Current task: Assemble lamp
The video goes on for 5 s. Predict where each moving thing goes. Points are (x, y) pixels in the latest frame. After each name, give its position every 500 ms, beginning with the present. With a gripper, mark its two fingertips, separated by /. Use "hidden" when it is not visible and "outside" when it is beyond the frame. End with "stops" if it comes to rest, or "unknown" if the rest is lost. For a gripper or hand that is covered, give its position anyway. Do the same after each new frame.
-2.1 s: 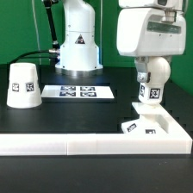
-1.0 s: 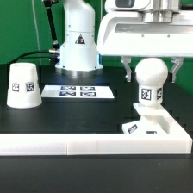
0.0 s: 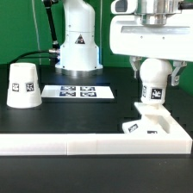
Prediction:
white lamp bulb: (155, 80) (152, 81) (151, 81) (151, 81) (150, 81) (150, 81) (150, 81) (150, 82) (151, 82) (154, 82) (152, 82)
gripper: (143, 80)/(170, 84) (137, 81)/(175, 82) (136, 82)/(174, 81) (141, 79)/(169, 76) (143, 80)/(161, 76) (153, 81)/(151, 78) (159, 82)/(146, 79) (156, 83)/(147, 80) (152, 82)/(157, 81) (146, 81)/(164, 81) (140, 81)/(166, 82)

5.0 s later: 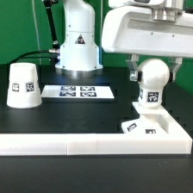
white lamp bulb: (152, 82) (149, 83) (148, 82) (149, 83) (151, 84) (153, 85) (154, 85) stops
gripper: (140, 81)/(166, 82) (133, 82)/(164, 83) (132, 83)/(164, 83) (136, 83)/(163, 85) (144, 83)/(163, 89) (144, 83)/(166, 90) (137, 86)/(174, 86) (135, 87)/(174, 85) (139, 86)/(171, 82) (142, 85)/(163, 82) (147, 87)/(151, 84)

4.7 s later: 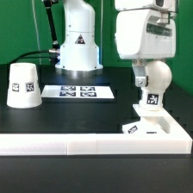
white lamp bulb: (154, 85) (154, 85) (154, 85) (154, 85) (155, 84) (154, 85) (152, 85) (151, 84) stops
gripper: (144, 86)/(157, 83) (153, 87)/(150, 84) (161, 88)/(147, 85) (157, 88)/(147, 86) (156, 87)/(156, 86) (143, 87)/(159, 87) (138, 86)/(161, 87) (134, 85)/(166, 87) (135, 86)/(167, 87) (138, 85)/(164, 88) (144, 85)/(160, 89)

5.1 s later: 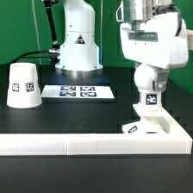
gripper: (145, 85)/(159, 90) (145, 84)/(159, 91) (145, 83)/(174, 86) (142, 83)/(180, 82) (137, 83)/(176, 80) (136, 84)/(168, 80) (140, 84)/(160, 80) (151, 85)/(156, 81) (157, 87)/(151, 82) (155, 87)/(151, 82) (147, 86)/(155, 83)

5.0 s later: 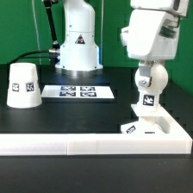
gripper: (147, 86)/(155, 83) (142, 84)/(161, 84) (138, 83)/(165, 85) (134, 82)/(166, 86) (136, 83)/(167, 88) (136, 83)/(162, 88) (134, 82)/(166, 89) (137, 76)/(171, 78) (133, 77)/(165, 77) (88, 72)/(118, 72) (78, 72)/(109, 72)

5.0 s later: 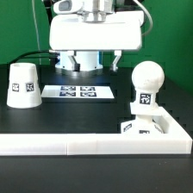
white lamp shade: (24, 86) (24, 86) (24, 86) (24, 86) (24, 86) (24, 86) (33, 84) (45, 81) (57, 74) (72, 62) (84, 53)
gripper: (78, 72)/(109, 72) (30, 64)/(61, 66) (21, 62)/(51, 63) (19, 61)/(47, 62) (23, 66)/(51, 67) (28, 69)/(49, 70) (35, 71)/(37, 71) (44, 70)/(46, 70) (78, 50)/(80, 50) (83, 43)/(85, 43) (112, 28)/(114, 28)

